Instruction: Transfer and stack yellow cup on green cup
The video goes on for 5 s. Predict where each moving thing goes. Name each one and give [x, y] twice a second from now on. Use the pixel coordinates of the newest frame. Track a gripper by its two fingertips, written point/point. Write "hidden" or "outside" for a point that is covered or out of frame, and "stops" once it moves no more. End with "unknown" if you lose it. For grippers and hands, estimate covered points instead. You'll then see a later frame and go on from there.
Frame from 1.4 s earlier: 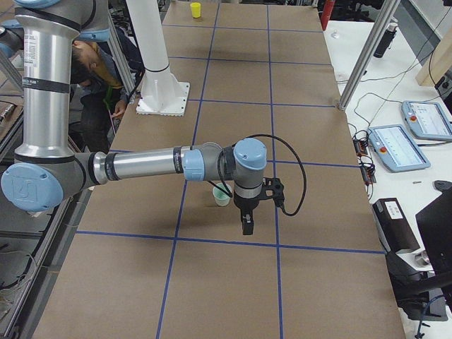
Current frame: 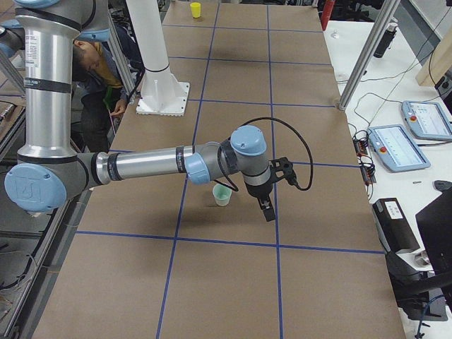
robot's left gripper: outside outside outside outside outside outside outside outside outside outside [207, 3]/outside
robot's right gripper: [261, 197]/[270, 219] [261, 197]/[269, 219] [260, 196]/[269, 218] [258, 197]/[267, 219] [256, 199]/[264, 222] [254, 201]/[262, 223] [249, 204]/[256, 227] [249, 204]/[256, 226] [250, 203]/[257, 225] stops

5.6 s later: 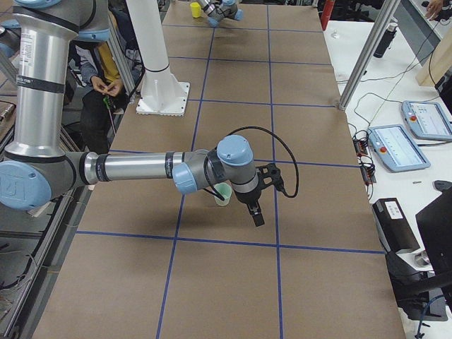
yellow cup: [196, 10] [196, 10] [196, 10] [196, 10] [196, 10] [195, 10] [194, 9] [193, 4] [193, 0] hidden hidden
robot's left gripper: [202, 7]/[209, 3] [199, 8]/[205, 4] [197, 11]/[202, 7] [194, 11]/[199, 6] [192, 11]/[197, 6] [192, 11]/[196, 7] [191, 10]/[195, 8] [190, 3]/[194, 1] outside outside outside

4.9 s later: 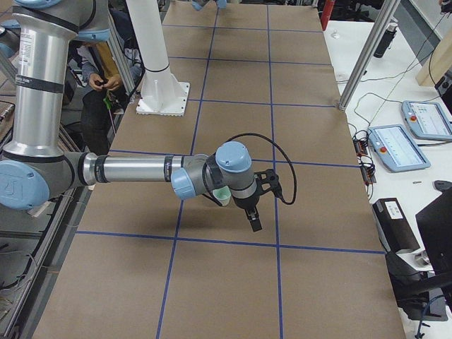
robot's left gripper: outside outside outside outside outside outside outside outside [282, 11]/[272, 13] [268, 39]/[257, 40] [265, 52]/[253, 53]
robot's right gripper: [250, 205]/[257, 228] [252, 204]/[260, 227] [254, 204]/[262, 226] [255, 203]/[263, 226] [256, 202]/[263, 225] [257, 201]/[264, 224] [259, 197]/[265, 220] [262, 183]/[270, 206] [266, 164]/[274, 187] [278, 125]/[284, 147] [275, 82]/[278, 102]

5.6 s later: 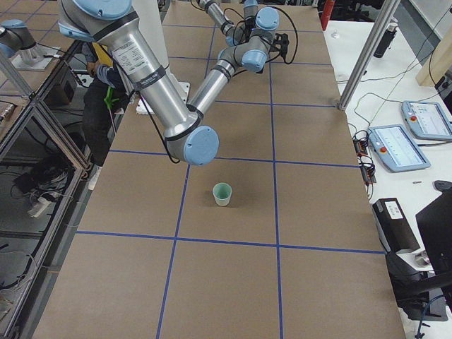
yellow cup: hidden hidden hidden [244, 61] [245, 61] [244, 61] [244, 63] [243, 64] [247, 70] [260, 82] [271, 96]
robot's left gripper: [260, 60]/[248, 61] [256, 65]/[244, 66] [253, 64]/[241, 65] [253, 63]/[240, 64] [253, 63]/[240, 64] [252, 64]/[240, 65] [250, 64]/[237, 65] [249, 64]/[237, 65] [253, 63]/[236, 64] [261, 63]/[245, 65] [280, 59]/[266, 63]
robot's right gripper: [259, 54]/[259, 72] [251, 46]/[250, 63] [250, 49]/[249, 65] [250, 54]/[248, 69] [247, 58]/[245, 73] [244, 61]/[244, 72] [243, 66]/[243, 67] [243, 69]/[243, 70] [245, 72]/[245, 73] [259, 83]/[259, 83] [272, 101]/[272, 102]

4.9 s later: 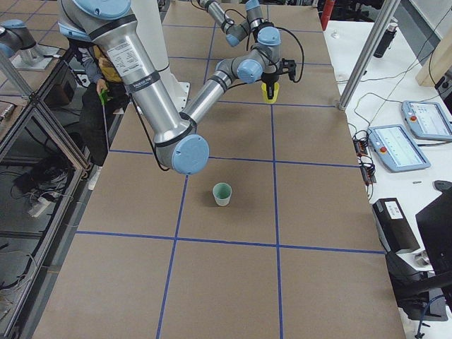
yellow cup: [270, 93] [275, 111] [277, 129] [272, 146] [264, 155] [254, 161] [243, 169] [229, 179] [224, 185] [223, 189] [222, 190]
robot's left gripper: [276, 60]/[262, 64] [291, 50]/[280, 56] [295, 31]/[287, 39] [290, 10]/[284, 19] outside/[275, 7] outside outside outside stops
robot's right gripper: [270, 98]/[270, 99] [279, 116]/[279, 116] [279, 136]/[279, 137] [275, 154]/[275, 155] [267, 164]/[268, 165] [257, 168]/[257, 169] [248, 172]/[248, 173] [231, 183]/[231, 184] [223, 191]/[223, 192] [222, 192]/[222, 193] [222, 188]/[223, 197]

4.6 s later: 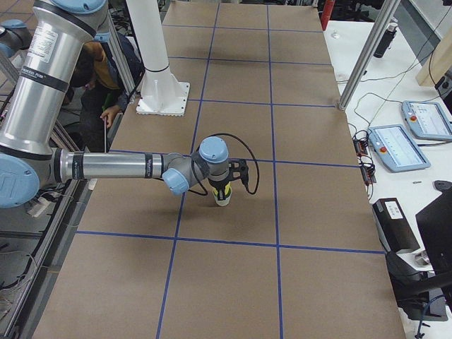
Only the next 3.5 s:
robot's right gripper: [222, 192]/[222, 193] [222, 186]/[224, 198] [226, 186]/[228, 207] [232, 202]/[236, 224] [237, 204]/[241, 228] [240, 204]/[244, 228] [242, 203]/[246, 227] [239, 208]/[242, 233]

